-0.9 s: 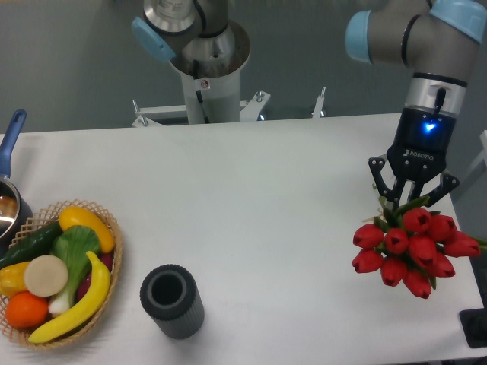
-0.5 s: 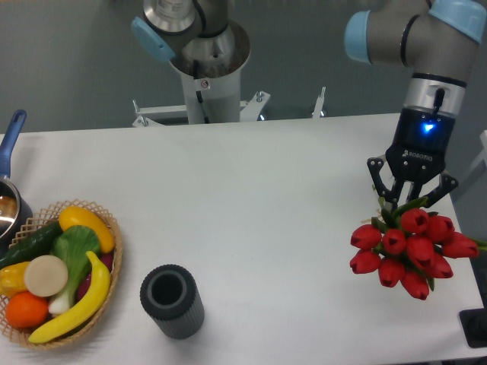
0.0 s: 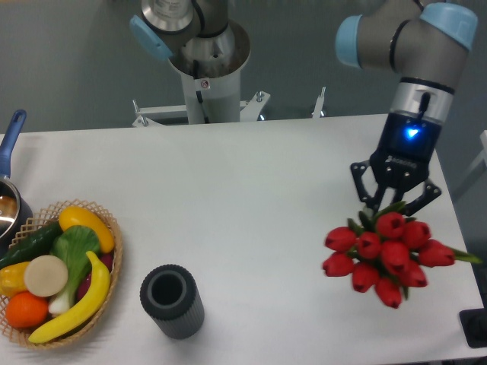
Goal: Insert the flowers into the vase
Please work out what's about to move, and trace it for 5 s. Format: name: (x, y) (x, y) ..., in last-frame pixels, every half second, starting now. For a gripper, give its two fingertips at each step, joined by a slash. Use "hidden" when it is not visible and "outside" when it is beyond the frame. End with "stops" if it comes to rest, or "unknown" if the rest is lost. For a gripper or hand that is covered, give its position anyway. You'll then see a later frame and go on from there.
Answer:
red tulip bouquet: (385, 253) (277, 268) (196, 240) (141, 228) (117, 235) (108, 246) (117, 257) (124, 266) (142, 274) (155, 279) (158, 281)
gripper: (385, 235)/(372, 231) (297, 261)/(286, 254) (210, 256)/(200, 246) (154, 247)/(147, 236) (130, 259)/(124, 247) (133, 273)/(127, 261) (138, 280)/(133, 268) (141, 286)/(136, 274) (153, 290)/(147, 277) (163, 290)/(157, 278) (165, 291)/(160, 279)

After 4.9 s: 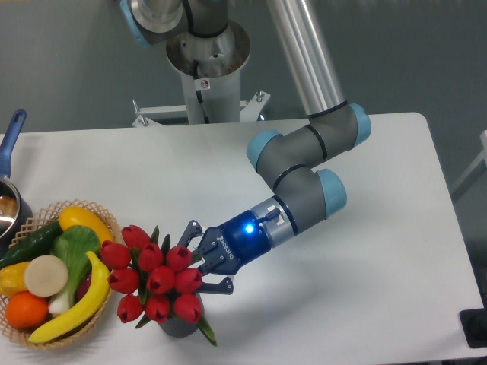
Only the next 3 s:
red tulip bouquet: (158, 281) (158, 284) (168, 281) (163, 285) stops
gripper: (165, 290)/(160, 279) (169, 297)/(160, 278) (185, 302)/(164, 263) (208, 284)/(180, 243) (250, 264)/(215, 228) (374, 240)/(326, 218) (469, 171)/(413, 165)

